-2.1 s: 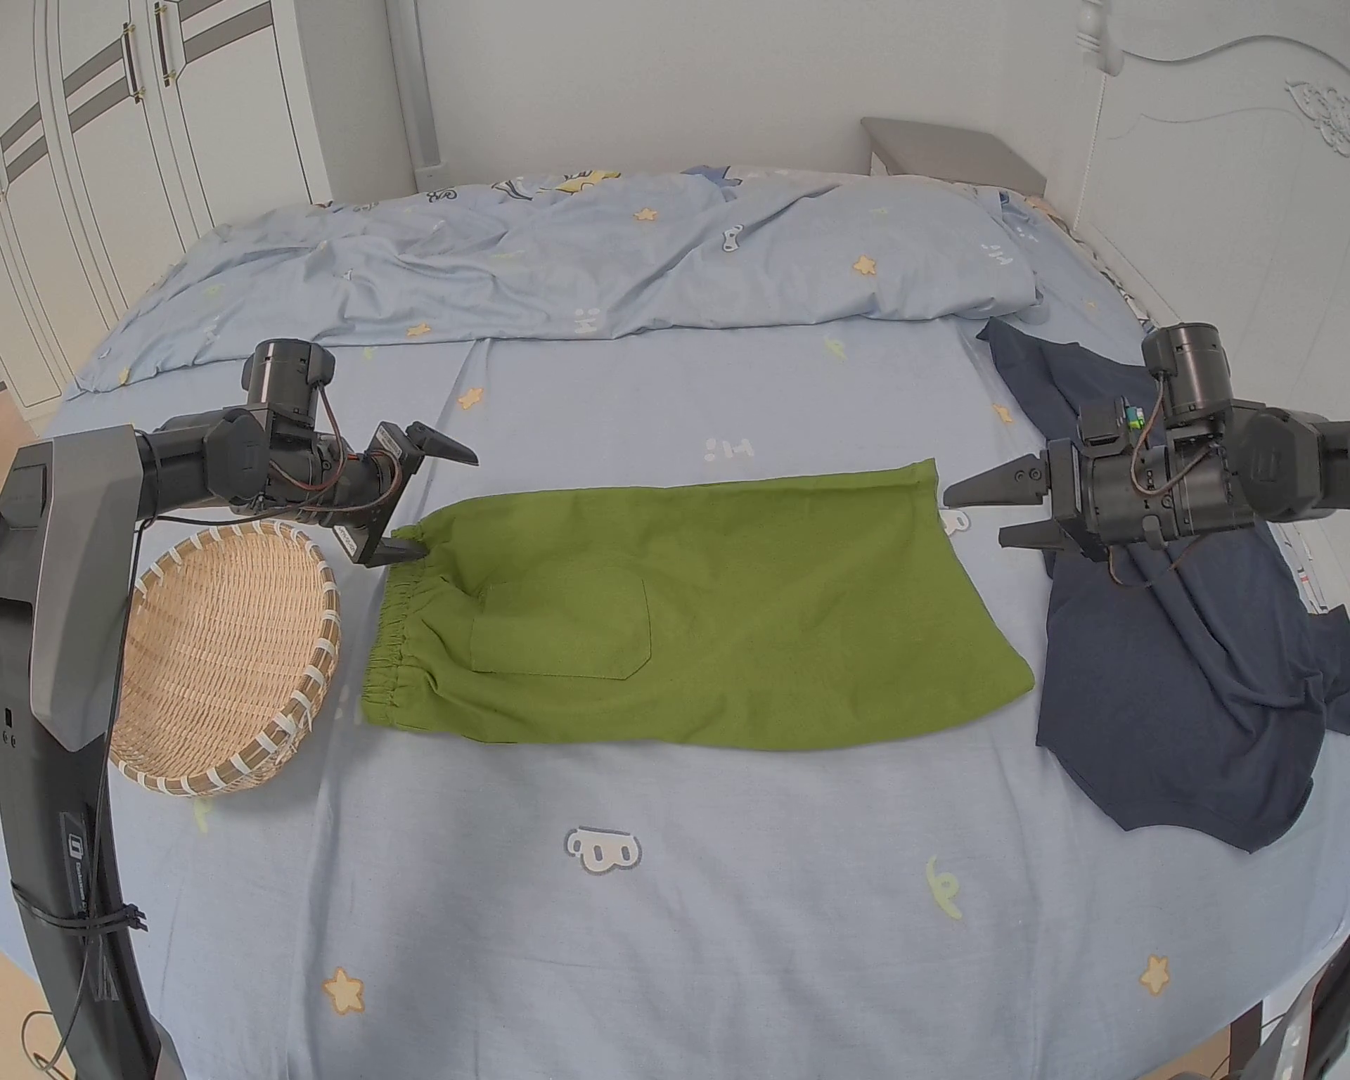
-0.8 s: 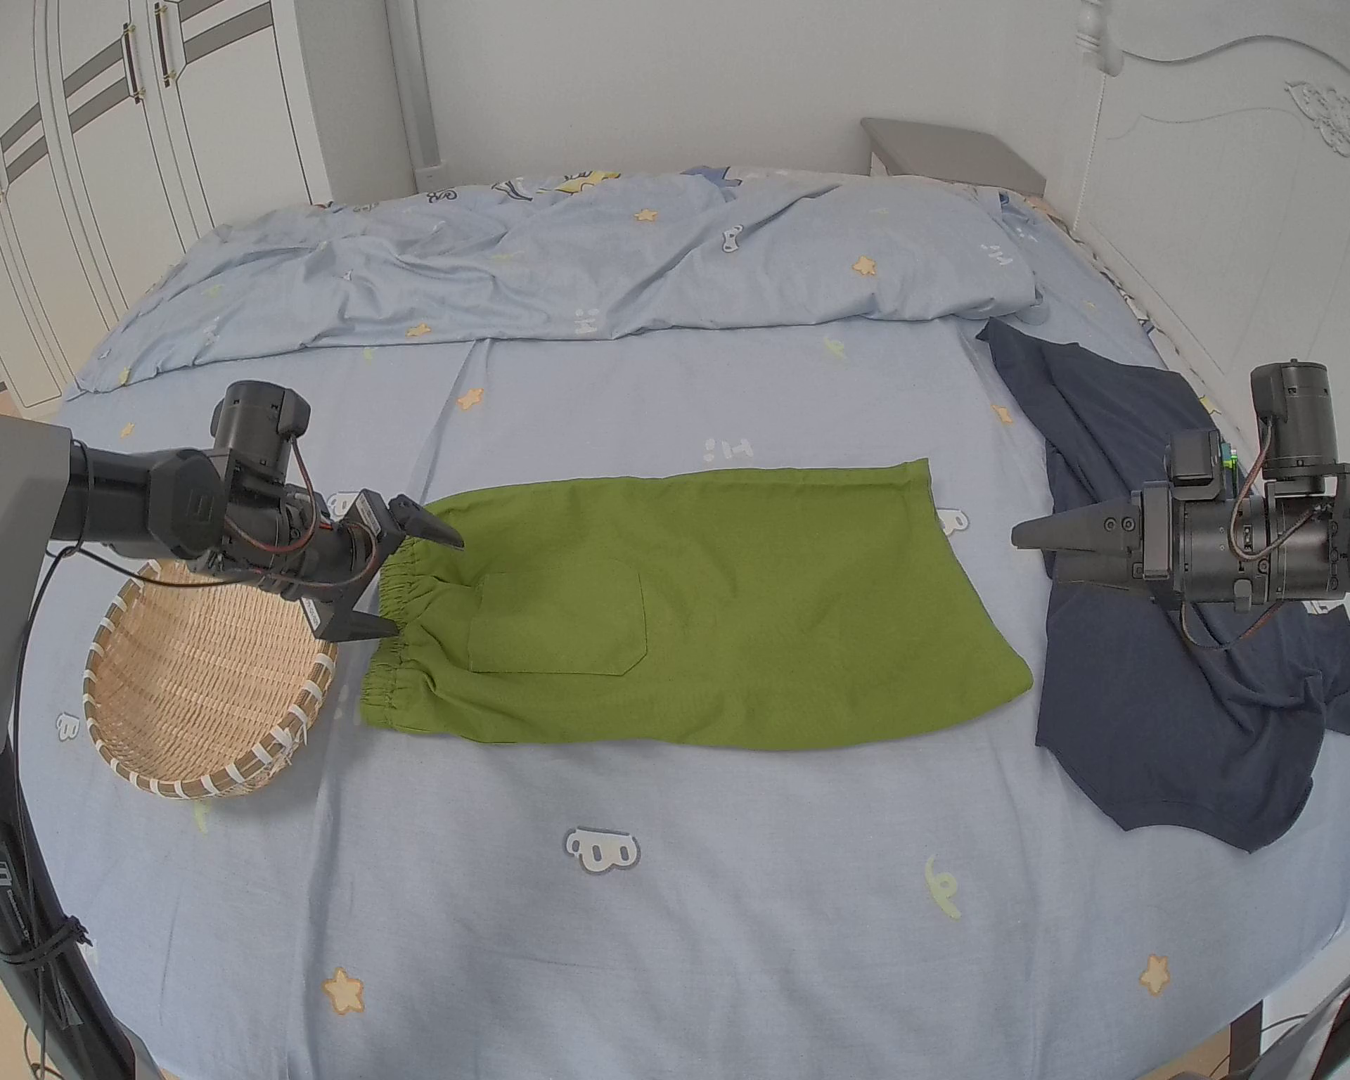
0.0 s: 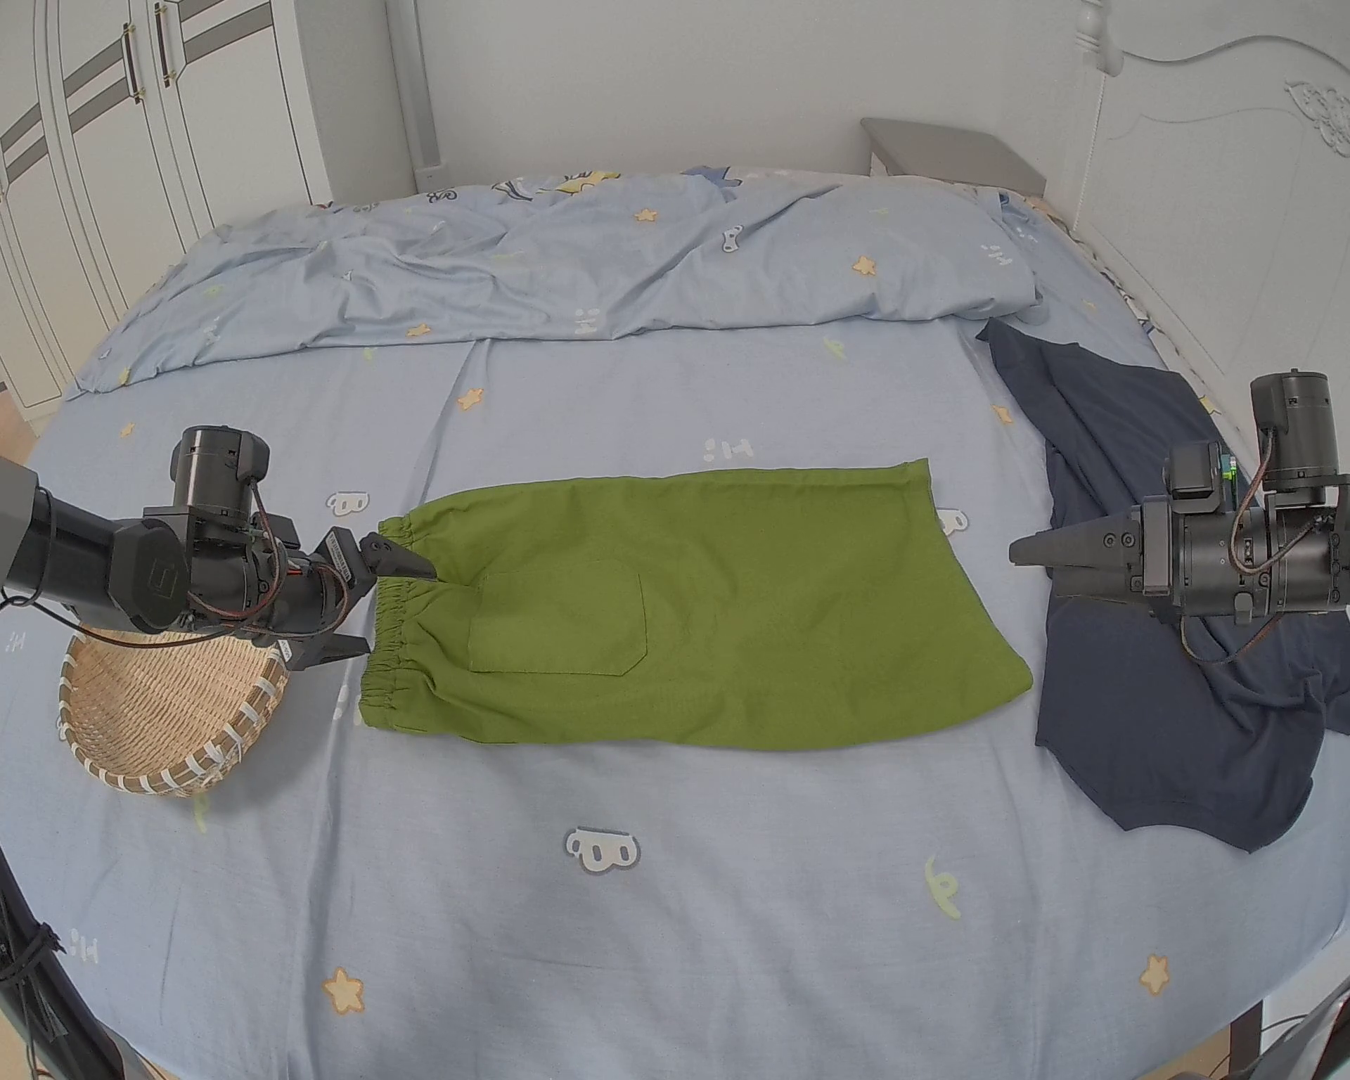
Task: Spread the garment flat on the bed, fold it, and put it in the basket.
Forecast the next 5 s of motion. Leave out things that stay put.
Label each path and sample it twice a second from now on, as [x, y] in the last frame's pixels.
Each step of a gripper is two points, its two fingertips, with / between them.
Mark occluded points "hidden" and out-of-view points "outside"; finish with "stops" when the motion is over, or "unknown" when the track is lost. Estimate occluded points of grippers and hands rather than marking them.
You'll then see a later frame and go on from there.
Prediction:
green shorts: [688, 612] [688, 612] [688, 612] [688, 612] [686, 611] [679, 607] [675, 607] [675, 607] [678, 613] [684, 628] [690, 666]
robot's left gripper: [360, 637]/[422, 567] [372, 665]/[433, 610] [403, 667]/[443, 606] [393, 651]/[420, 604] [407, 637]/[413, 627] [395, 609]/[401, 599] [393, 602]/[398, 591] [393, 600]/[399, 590] [393, 601]/[399, 590] [394, 602]/[399, 592] [384, 631]/[390, 620]
robot's right gripper: [1007, 557]/[1049, 586] [1006, 559]/[1048, 587] [1006, 564]/[1048, 591] [1004, 566]/[1046, 592] [1005, 564]/[1048, 591] [984, 606]/[1032, 637] [957, 650]/[1004, 680] [940, 653]/[974, 696] [961, 667]/[971, 687] [969, 675]/[972, 680] [1005, 710]/[1007, 715]

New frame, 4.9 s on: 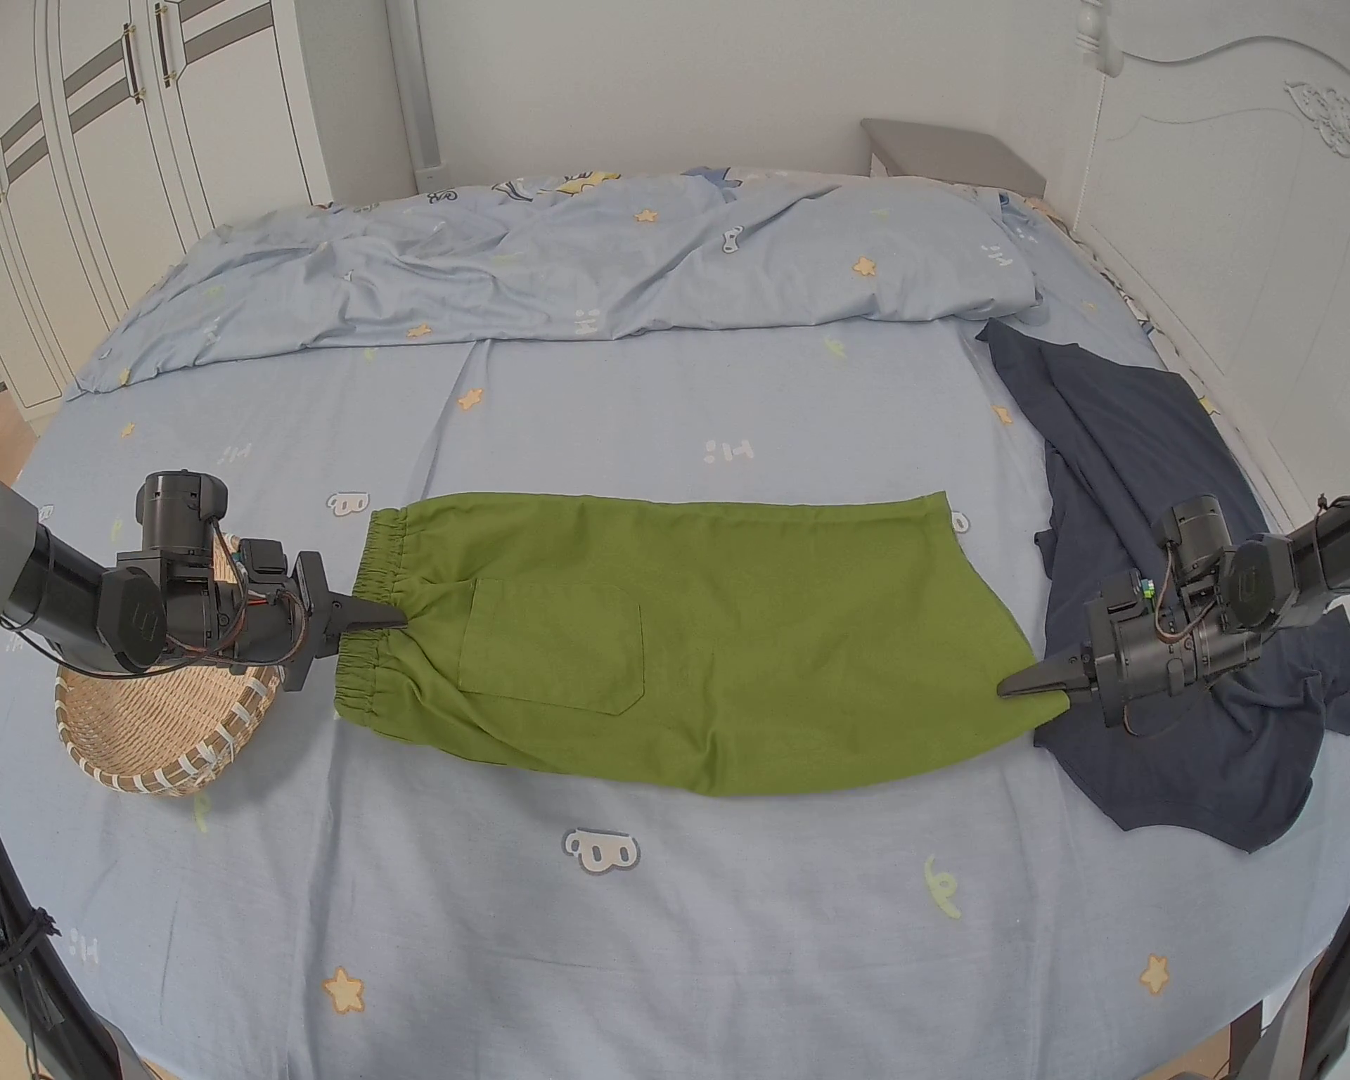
green shorts: [690, 639] [692, 773] [677, 872] [661, 887] [646, 883] [648, 875] [653, 867] [658, 858] [731, 882] [761, 899] [768, 903]
robot's left gripper: [388, 623]/[394, 612] [362, 738]/[369, 729] [325, 858]/[332, 853] [319, 864]/[326, 859] [294, 838]/[305, 836] [236, 785]/[248, 784] [261, 763]/[274, 762] [410, 723]/[432, 726] [694, 817]/[724, 823] [832, 881]/[860, 884] [805, 870]/[980, 864]
robot's right gripper: [996, 692]/[999, 697] [1022, 843]/[1025, 846] [1023, 969]/[1025, 969] [1012, 976]/[1026, 975] [1039, 829]/[1087, 824] [1029, 791]/[1085, 779] [1033, 784]/[1089, 772] stops

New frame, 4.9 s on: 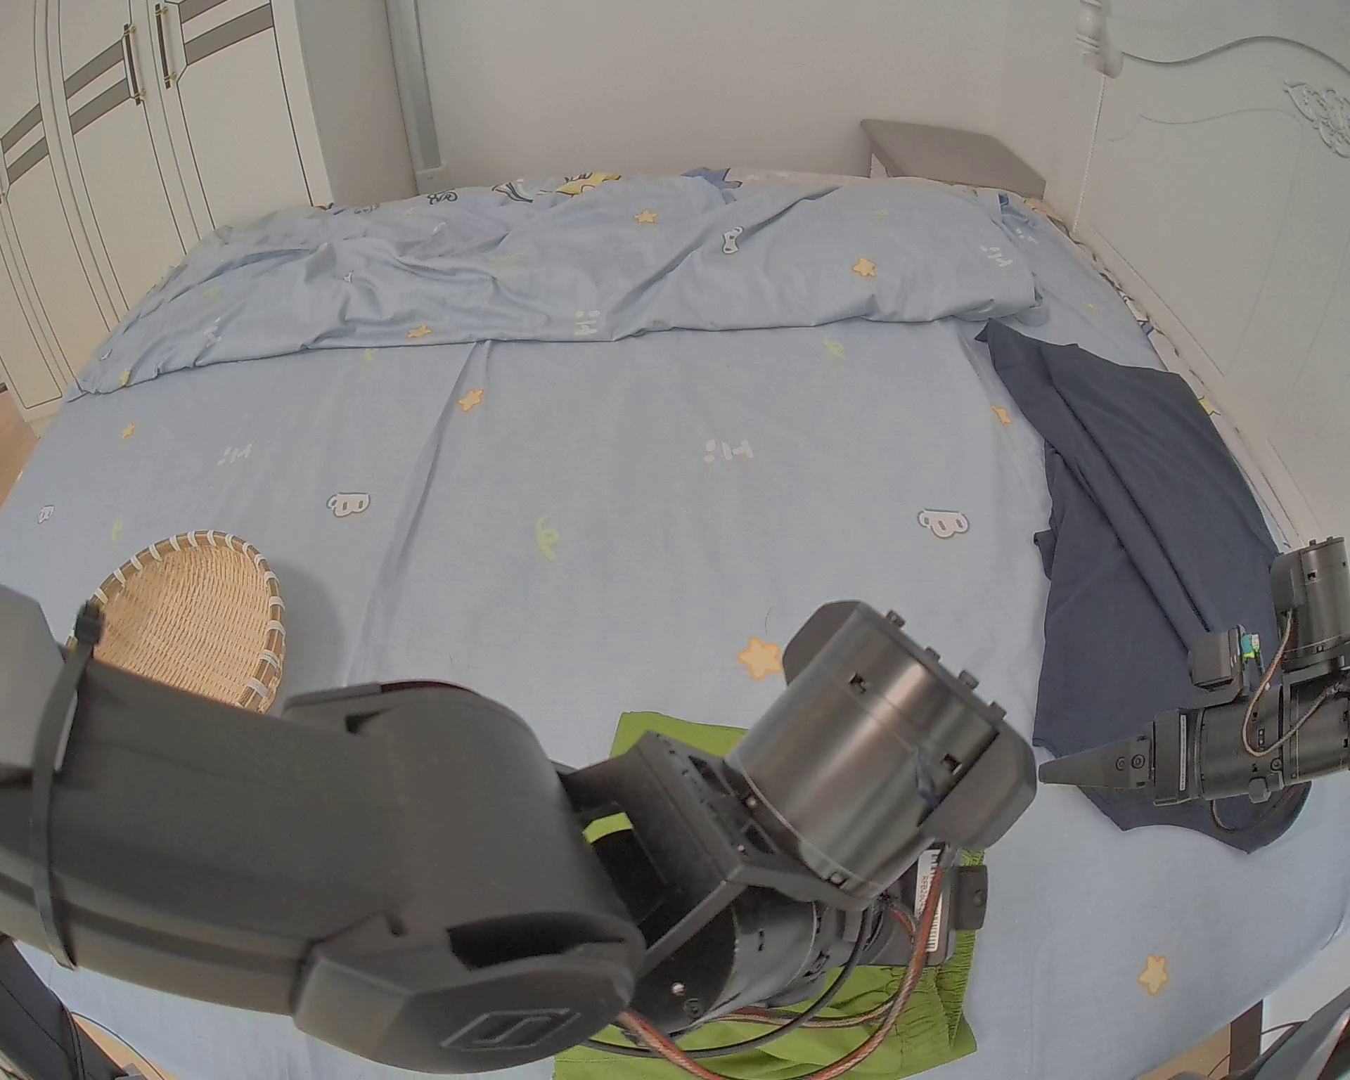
green shorts: [768, 903] [768, 903] [768, 903] [768, 903] [770, 903] [776, 901] [719, 884] [656, 845] [597, 808] [610, 821] [586, 795]
round wicker basket: [169, 664] [169, 664] [169, 664] [169, 664] [169, 664] [169, 664] [169, 664] [172, 664] [188, 668] [266, 679] [328, 687]
robot's left gripper: [801, 875]/[967, 876] [724, 827]/[889, 793] [497, 849]/[590, 846] [583, 913]/[674, 898] [649, 921]/[739, 892] [682, 914]/[701, 908] [645, 876]/[653, 873] [614, 835]/[622, 831] [549, 777]/[557, 772] [573, 800]/[582, 796] [565, 775]/[574, 772]
robot's right gripper: [1037, 776]/[1096, 768] [1025, 792]/[1084, 779] [1005, 829]/[1062, 804] stops

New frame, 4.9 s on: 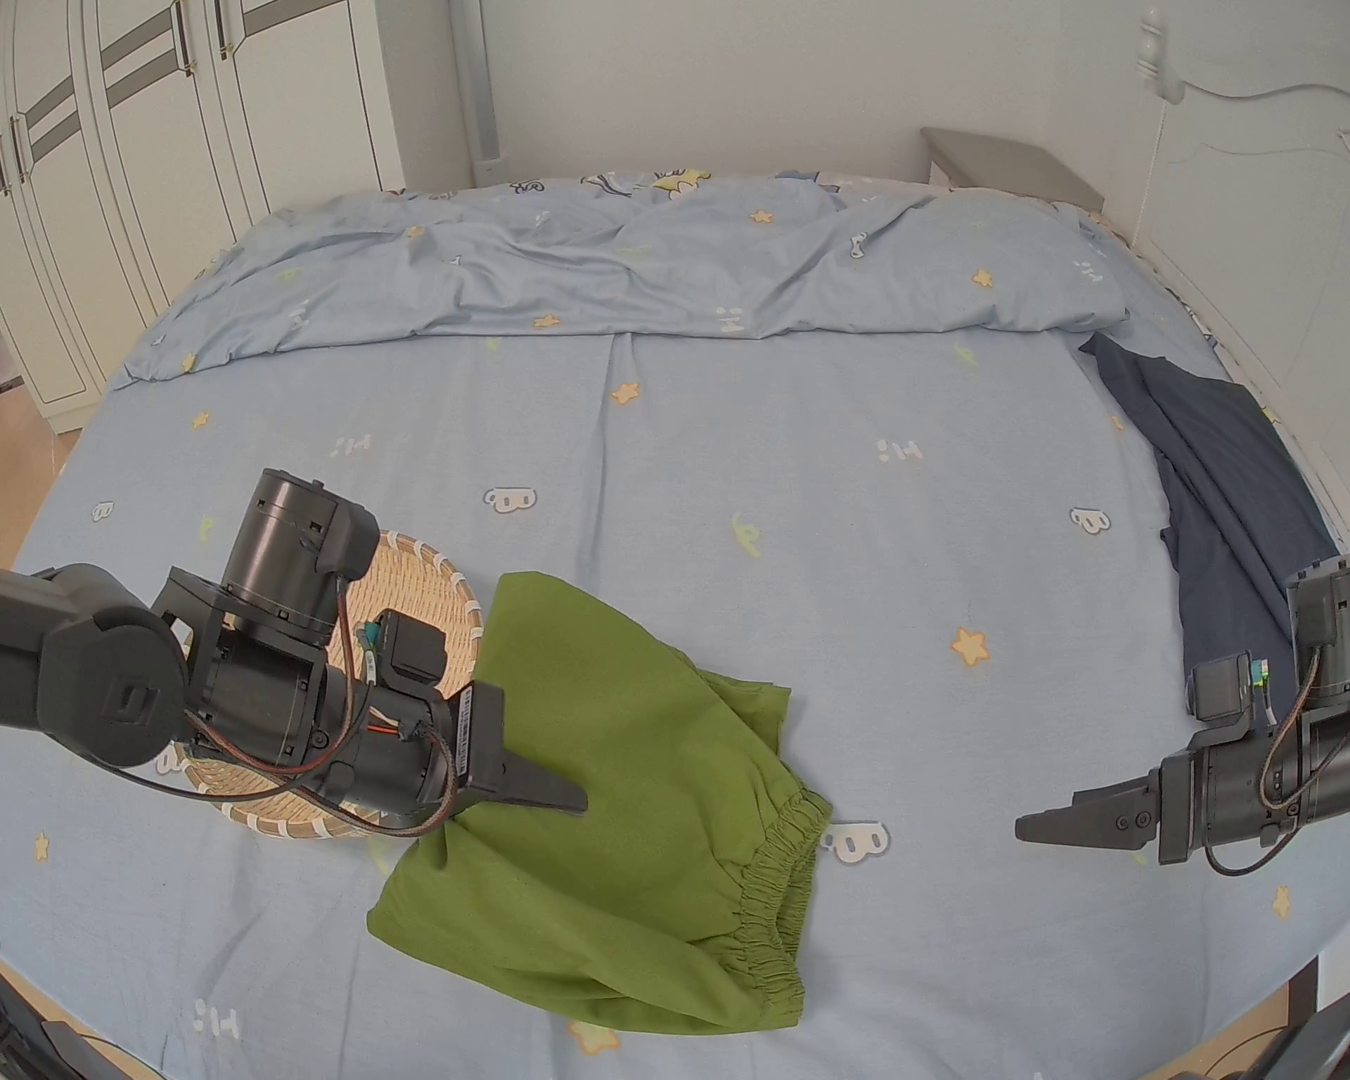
green shorts: [601, 816] [527, 707] [457, 620] [398, 620] [359, 636] [353, 659] stops
robot's left gripper: [569, 792]/[579, 788] [521, 712]/[531, 712] [418, 554]/[427, 555] [316, 452]/[324, 450] [277, 638]/[284, 636] [284, 686]/[290, 683] [261, 702]/[328, 670] [182, 626]/[253, 582] [45, 640]/[103, 610] [59, 876]/[106, 950] [44, 892]/[121, 947]
robot's right gripper: [1014, 831]/[1068, 804] [1014, 831]/[1068, 802] [1013, 837]/[1067, 805] [1011, 841]/[1064, 808] [1008, 854]/[1061, 818] [1017, 864]/[1068, 824] [1018, 865]/[1069, 825] [1066, 827]/[1109, 773] [1235, 871]/[1265, 770] [1226, 1027]/[1275, 910] [1213, 1032]/[1268, 928]

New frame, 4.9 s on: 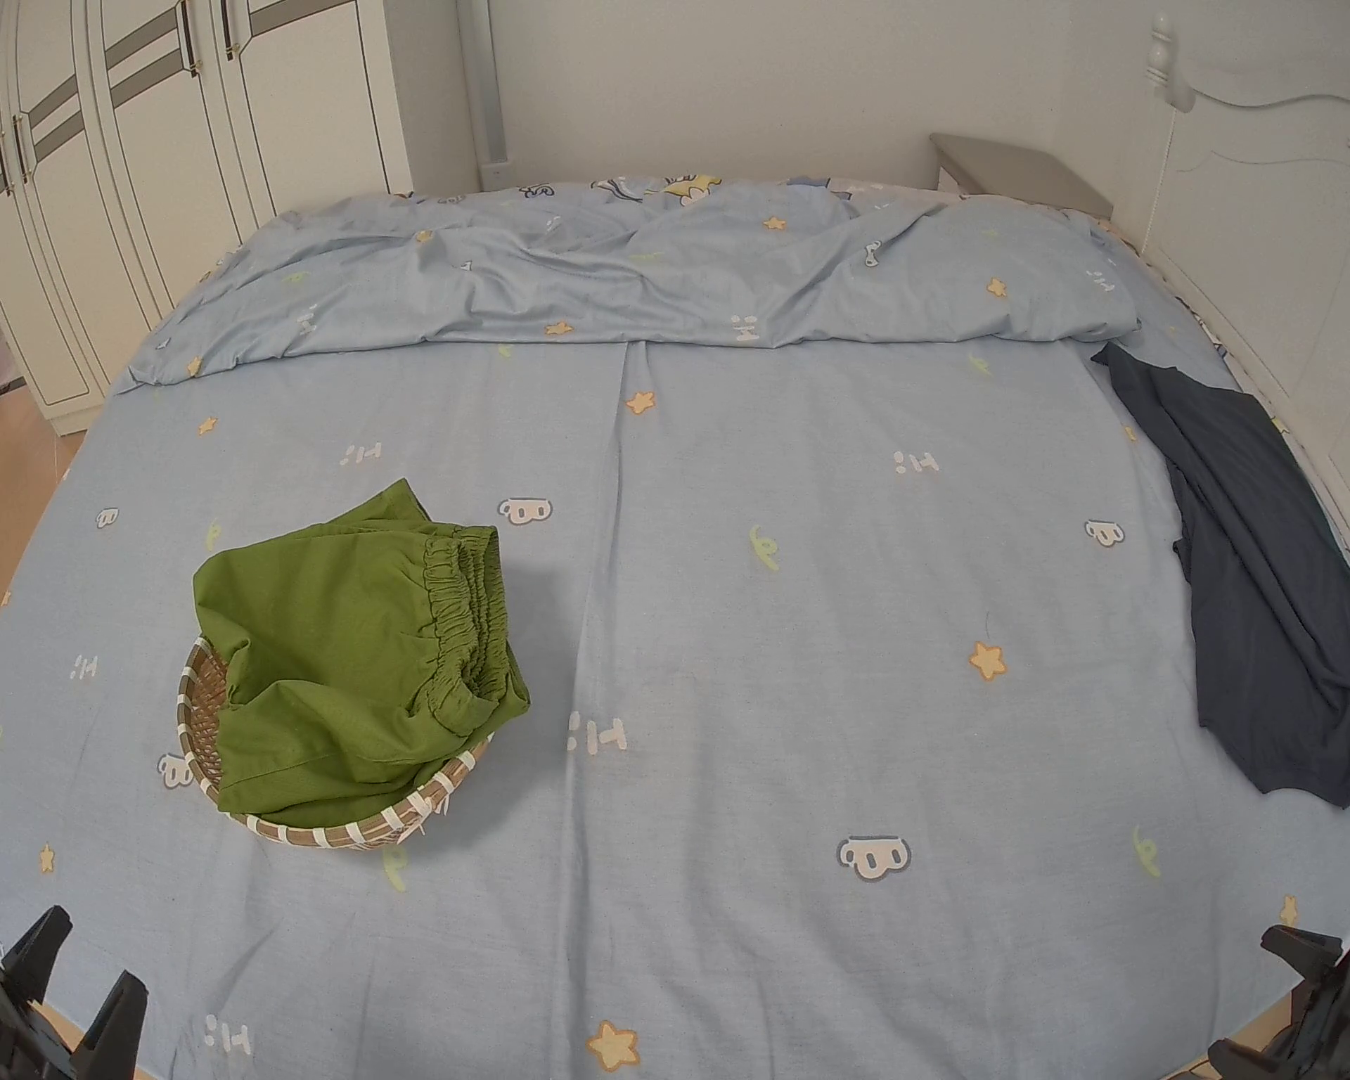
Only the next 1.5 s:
robot's left gripper: [57, 901]/[124, 969] [52, 903]/[143, 948] stops
robot's right gripper: [1205, 1047]/[1259, 938] [1286, 899]/[1342, 846] [1261, 900]/[1328, 862] [1266, 908]/[1338, 855]

